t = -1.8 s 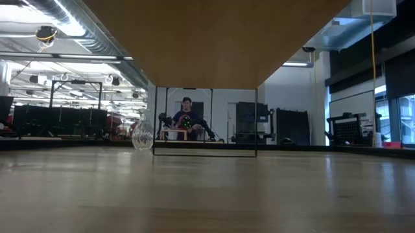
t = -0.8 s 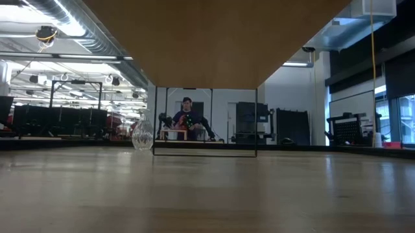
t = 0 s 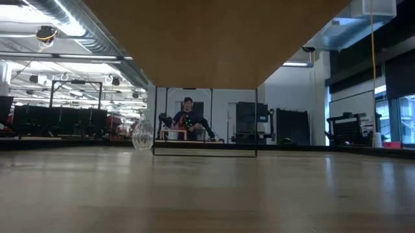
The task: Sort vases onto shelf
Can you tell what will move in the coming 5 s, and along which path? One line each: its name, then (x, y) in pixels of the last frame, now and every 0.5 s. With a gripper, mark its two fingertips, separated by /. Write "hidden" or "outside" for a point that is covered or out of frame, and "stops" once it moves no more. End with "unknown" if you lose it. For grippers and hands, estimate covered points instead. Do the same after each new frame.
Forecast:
robot's left gripper: outside outside outside outside outside outside outside outside outside (130, 63)/(140, 55) (138, 98)/(149, 90)

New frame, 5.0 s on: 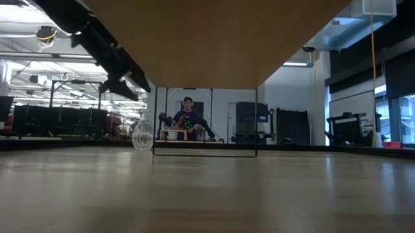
clear ribbed glass vase: (143, 131) (143, 131) (143, 131) (134, 131) hidden hidden hidden hidden hidden hidden hidden
robot's left gripper: (138, 98)/(149, 90) (134, 115)/(144, 111) (137, 120)/(144, 117) (134, 113)/(135, 113) (108, 48)/(109, 47) outside outside outside outside outside outside

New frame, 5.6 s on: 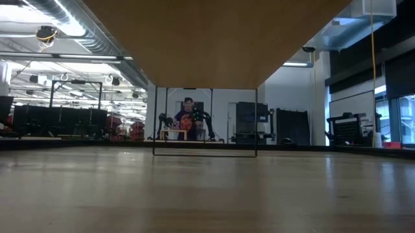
robot's left gripper: outside outside outside outside outside outside outside (86, 8)/outside outside outside outside
robot's right gripper: outside outside outside outside outside outside outside outside (281, 19)/(281, 19) (280, 25)/(280, 25) (278, 22)/(278, 22)

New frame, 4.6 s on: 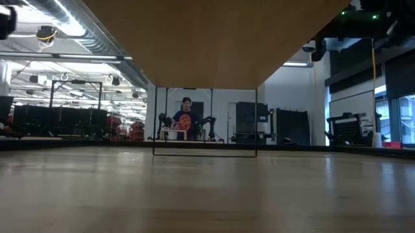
robot's left gripper: outside outside outside outside outside (52, 20)/outside (58, 30)/(41, 8) stops
robot's right gripper: (279, 24)/(279, 24) (278, 21)/(278, 21) (277, 25)/(277, 25) (272, 45)/(272, 45) (284, 90)/(284, 90) (301, 111)/(301, 111) (305, 114)/(305, 114) (305, 115)/(306, 115) (323, 79)/(323, 79) (358, 117)/(358, 117) (363, 116)/(363, 116)

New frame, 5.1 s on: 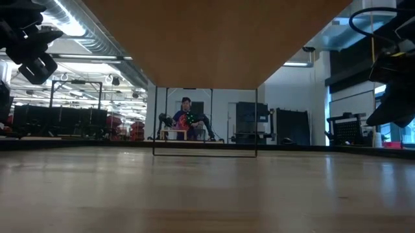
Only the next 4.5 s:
robot's left gripper: (58, 31)/(41, 9) (68, 43)/(55, 24) (107, 75)/(107, 64) (106, 57)/(98, 48) stops

